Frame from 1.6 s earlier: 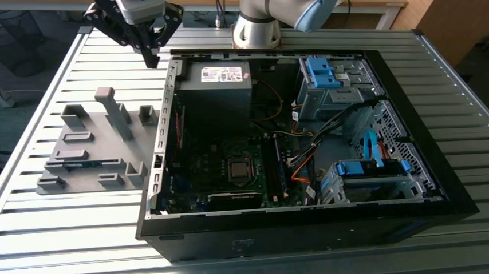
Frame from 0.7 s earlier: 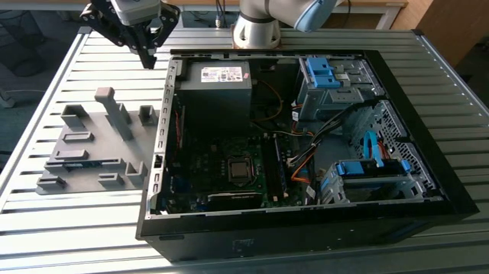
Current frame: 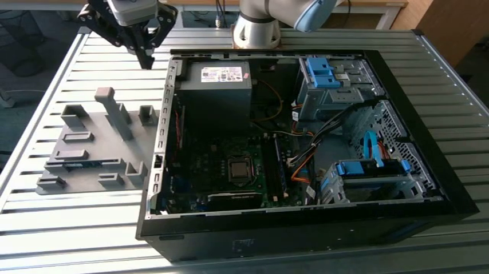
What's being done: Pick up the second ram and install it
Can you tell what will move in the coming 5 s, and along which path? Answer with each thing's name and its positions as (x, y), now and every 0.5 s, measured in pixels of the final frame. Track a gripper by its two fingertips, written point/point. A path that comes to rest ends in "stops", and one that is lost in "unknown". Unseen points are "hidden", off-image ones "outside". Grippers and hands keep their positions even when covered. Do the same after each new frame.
gripper: (150, 68)/(150, 68) (147, 68)/(147, 68) (144, 69)/(143, 69) (141, 69)/(140, 69) (140, 69)/(140, 69) (140, 68)/(140, 68) (136, 69)/(135, 69) (127, 69)/(126, 69) (122, 71)/(122, 71) (117, 72)/(116, 72) (113, 73)/(113, 73)

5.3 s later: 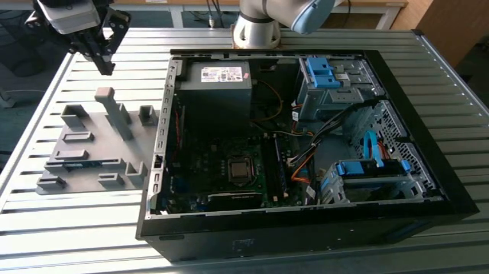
gripper: (111, 73)/(111, 73) (107, 74)/(107, 74) (104, 74)/(103, 74) (100, 75)/(99, 75) (96, 76)/(95, 76) (92, 78)/(92, 78) (88, 80)/(88, 80) (82, 82)/(82, 82) (76, 83)/(75, 83) (67, 84)/(66, 84) (58, 86)/(57, 86)

